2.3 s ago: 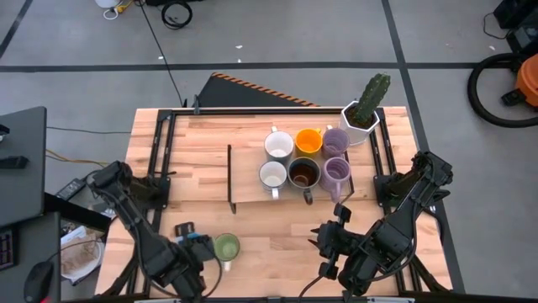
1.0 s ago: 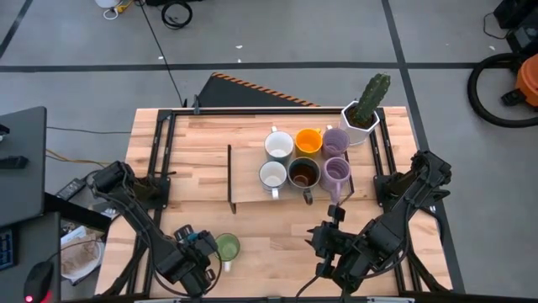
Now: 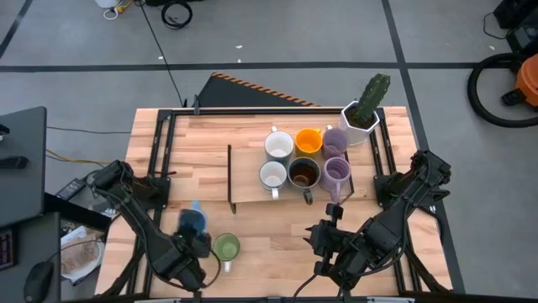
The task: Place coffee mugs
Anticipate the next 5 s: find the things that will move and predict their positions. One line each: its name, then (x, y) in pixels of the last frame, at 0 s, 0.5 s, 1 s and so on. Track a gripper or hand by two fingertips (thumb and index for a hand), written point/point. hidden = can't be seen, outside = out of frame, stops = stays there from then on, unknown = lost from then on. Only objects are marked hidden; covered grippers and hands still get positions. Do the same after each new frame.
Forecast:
blue mug: (192, 221) (208, 207) (224, 193) (235, 166) (243, 153) stops
robot's left gripper: (190, 233)/(190, 235) (202, 227)/(202, 228) (216, 213)/(215, 214) (228, 172)/(227, 174) (237, 156)/(236, 158) (238, 158)/(238, 159) (240, 159)/(239, 160) (241, 158)/(240, 159) (242, 158)/(240, 162) (245, 155)/(241, 164) (246, 179)/(242, 189)

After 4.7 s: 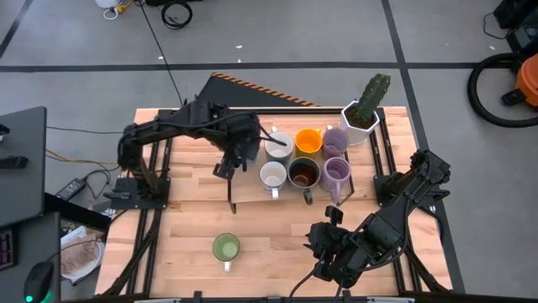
green mug with white handle: (226, 248) (226, 248) (226, 248) (226, 248) (226, 248) (226, 248) (226, 248) (225, 248) (226, 252) (232, 238) (241, 208)
robot's left gripper: (248, 153)/(244, 163) (246, 187)/(243, 196) (261, 185)/(260, 195) (259, 186)/(258, 196) (236, 236)/(230, 246) (231, 252)/(229, 263) (227, 254)/(226, 265) (222, 253)/(219, 262) (221, 262)/(221, 263) (231, 259)/(230, 260) (236, 222)/(235, 223)

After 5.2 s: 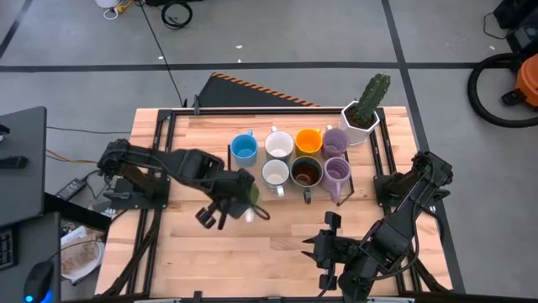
green mug with white handle: (245, 196) (245, 186) (245, 178) stops
robot's left gripper: (238, 212)/(237, 213) (237, 195)/(236, 196) (240, 189)/(239, 190) (241, 182)/(238, 186) (241, 182)/(236, 189) (240, 175)/(236, 184) (231, 179)/(228, 187) (217, 177)/(214, 185) (202, 170)/(200, 177) (194, 170)/(192, 177) (198, 169)/(197, 176)
robot's right gripper: (302, 251)/(303, 242) (303, 251)/(304, 242) (306, 246)/(308, 237) (307, 245)/(308, 236) (311, 235)/(313, 226) (319, 219)/(321, 210) (328, 202)/(330, 198) (332, 196)/(332, 196) (341, 188)/(341, 188) (346, 189)/(346, 189) (354, 179)/(354, 179)

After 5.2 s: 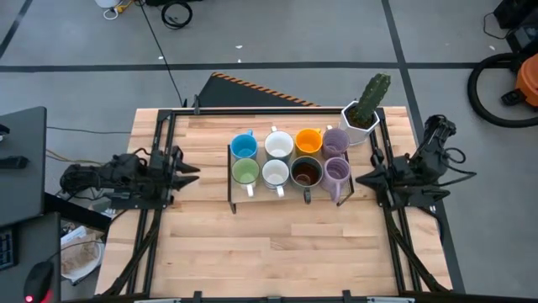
robot's left gripper: (200, 170)/(199, 177) (203, 176)/(201, 182) (203, 177)/(202, 184) (205, 179)/(203, 185) (210, 178)/(209, 184) stops
robot's right gripper: (355, 180)/(355, 180) (356, 191)/(356, 191) (349, 195)/(349, 194) (345, 198)/(344, 197) (345, 198)/(345, 198) (344, 194)/(344, 194) stops

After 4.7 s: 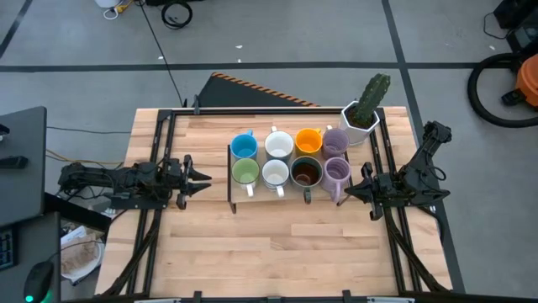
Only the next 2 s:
human hand: outside outside outside (3, 300)/(13, 284) (10, 295)/(32, 268)

